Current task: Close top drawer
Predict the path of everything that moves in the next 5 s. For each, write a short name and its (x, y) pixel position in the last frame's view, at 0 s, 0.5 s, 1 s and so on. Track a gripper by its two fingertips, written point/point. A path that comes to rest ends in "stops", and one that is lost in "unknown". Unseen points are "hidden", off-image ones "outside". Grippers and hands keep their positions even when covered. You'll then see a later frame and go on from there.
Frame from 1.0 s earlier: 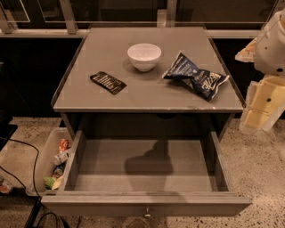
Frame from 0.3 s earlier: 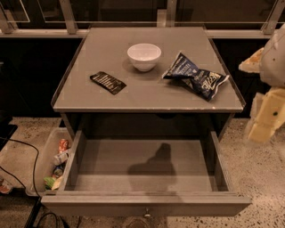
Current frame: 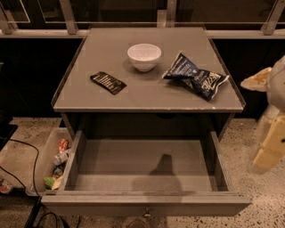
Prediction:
robot gripper with yellow fingers: (241, 85)/(254, 169) (230, 131)/(234, 191) (221, 160)/(222, 185) (215, 173)/(215, 180) (201, 183)/(201, 190) (196, 182)/(196, 188) (196, 177)/(196, 183) (195, 191)/(194, 197) (190, 209)/(189, 215) (186, 214)/(186, 220) (185, 215)/(185, 221)

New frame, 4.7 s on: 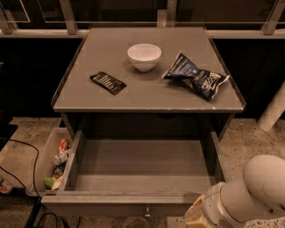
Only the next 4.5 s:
gray wooden drawer with metal knob: (147, 167) (147, 167) (147, 167) (147, 167) (147, 159) (147, 150) (147, 146) (147, 142) (147, 139) (147, 137)
robot gripper with yellow fingers: (185, 215)/(185, 221) (185, 214)/(185, 221) (184, 215)/(185, 221) (185, 212)/(188, 225) (190, 193)/(189, 226) (193, 175)/(187, 214) (189, 168)/(188, 186) (187, 162)/(188, 165) (187, 156)/(188, 159) (186, 152)/(187, 155)

